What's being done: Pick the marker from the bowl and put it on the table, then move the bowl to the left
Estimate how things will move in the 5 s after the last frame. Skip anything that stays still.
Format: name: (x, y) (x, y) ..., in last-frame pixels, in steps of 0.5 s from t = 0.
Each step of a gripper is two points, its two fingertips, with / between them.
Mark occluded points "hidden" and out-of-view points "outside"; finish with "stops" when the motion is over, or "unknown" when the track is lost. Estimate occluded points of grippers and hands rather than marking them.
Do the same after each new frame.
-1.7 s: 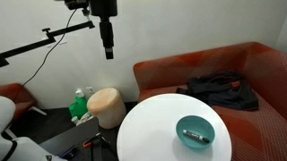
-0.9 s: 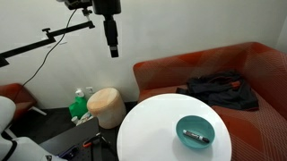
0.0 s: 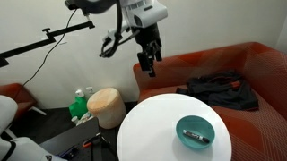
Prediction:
gripper: (154, 75)/(160, 61) (163, 99)/(170, 84) (164, 101)/(171, 86) (165, 105)/(172, 90) (169, 115)/(176, 99) (173, 127)/(180, 111) (181, 130)/(187, 114) (186, 133)/(191, 117) (190, 137)/(193, 121) (193, 140)/(196, 124) (197, 142)/(200, 127)

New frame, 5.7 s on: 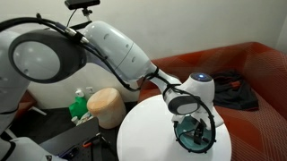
black and white marker: (196, 136) (196, 134) (197, 131) (198, 124) (193, 110) (173, 103) (159, 104) (156, 106) (152, 107) (149, 109) (145, 110)
gripper: (199, 144)/(201, 131) (201, 141)/(202, 137) (202, 140)/(203, 137) (205, 128)/(205, 125) (200, 111)/(200, 108) (177, 104)/(176, 102) (166, 104)/(165, 102) (166, 106)/(164, 104) (158, 106)/(156, 104) (150, 106)/(147, 105) (149, 106)/(147, 106)

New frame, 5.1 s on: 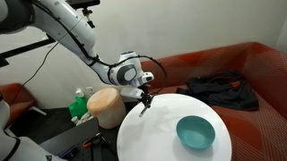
black and white marker: (144, 110) (147, 114) (147, 118) (149, 120) stops
gripper: (149, 107)/(147, 106) (151, 111)/(148, 111) (151, 115)/(148, 115) (153, 116)/(147, 115) (156, 113)/(145, 111) (159, 109)/(149, 105) (170, 110)/(161, 102) (181, 112)/(171, 103) (186, 115)/(177, 106) (189, 121)/(180, 111) (188, 125)/(181, 116)

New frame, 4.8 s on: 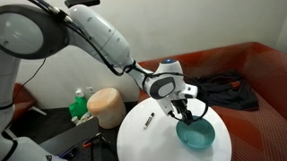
teal bowl: (196, 132) (196, 132) (197, 132) (190, 123) (184, 114) (178, 107) (177, 105) (178, 106) (178, 108) stops
gripper: (189, 124)/(180, 114) (187, 124)/(183, 120) (187, 121)/(186, 121) (183, 115)/(182, 115) (173, 108)/(172, 107) (168, 101)/(168, 101) (167, 100)/(166, 99) (167, 100)/(166, 100) (170, 100)/(162, 98) (167, 95)/(157, 93) (165, 90)/(155, 88)

